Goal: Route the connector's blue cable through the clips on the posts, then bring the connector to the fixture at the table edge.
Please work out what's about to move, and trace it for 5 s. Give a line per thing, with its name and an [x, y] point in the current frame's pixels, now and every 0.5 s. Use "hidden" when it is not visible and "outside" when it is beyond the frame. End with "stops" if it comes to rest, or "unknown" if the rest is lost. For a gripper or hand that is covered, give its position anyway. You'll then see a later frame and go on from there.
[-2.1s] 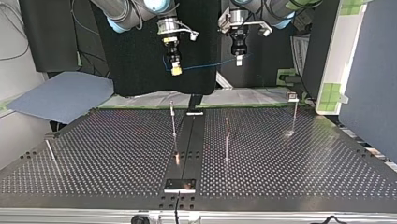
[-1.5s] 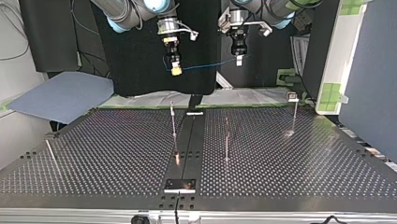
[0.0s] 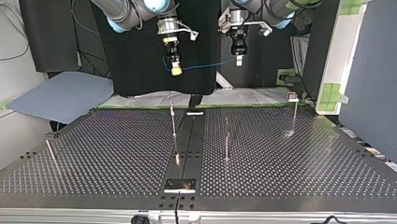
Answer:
blue cable with connector: [210, 65] [210, 65] [210, 65] [209, 65] [210, 63] [210, 59] [211, 56] [212, 60] [212, 70] [210, 83] [209, 93]
robot's left gripper: [239, 65] [239, 65] [239, 65] [239, 65] [237, 62] [237, 59] [237, 58] [241, 57] [241, 66] [242, 77] [245, 91]
robot's right gripper: [177, 71] [177, 71] [177, 71] [177, 71] [177, 72] [180, 68] [181, 58] [178, 65] [181, 78] [179, 94] [158, 105]

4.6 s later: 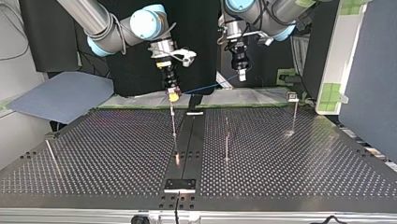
blue cable with connector: [210, 86] [209, 94] [210, 101] [211, 109] [208, 115] [207, 119] [206, 122] [206, 125] stops
robot's left gripper: [242, 80] [247, 93] [256, 101] [261, 113] [251, 123] [250, 130] [250, 137] [251, 140] [251, 147] stops
robot's right gripper: [175, 96] [155, 107] [158, 110] [157, 114] [160, 117] [159, 118] [158, 119] [155, 122] [154, 125] [154, 130] [155, 137]

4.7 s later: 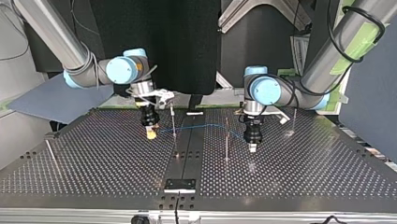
blue cable with connector: [206, 126] [206, 127] [207, 128] [207, 128] [207, 131] stops
robot's left gripper: [253, 150] [252, 150] [252, 150] [253, 146] [248, 136] [246, 129] [239, 121] [236, 118] [235, 116] stops

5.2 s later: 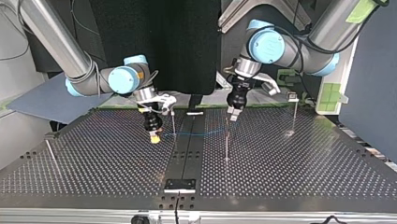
robot's left gripper: [232, 116] [231, 115] [219, 113] [205, 113] [187, 110] [205, 115] [215, 121] [210, 121] [214, 129] [211, 131] [212, 136]

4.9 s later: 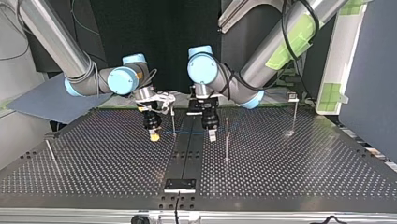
blue cable with connector: [205, 133] [205, 133] [205, 133] [206, 133] [207, 131] [207, 126] [208, 121] [209, 115] [210, 110] [210, 108] [210, 106]
robot's left gripper: [213, 136] [210, 136] [210, 136] [208, 137] [209, 135] [205, 130] [204, 119] [198, 110] [193, 106] [194, 102] [195, 100]
robot's right gripper: [157, 135] [157, 134] [158, 134] [157, 134] [158, 132] [157, 129] [160, 126] [161, 118] [160, 115] [160, 106] [159, 97]

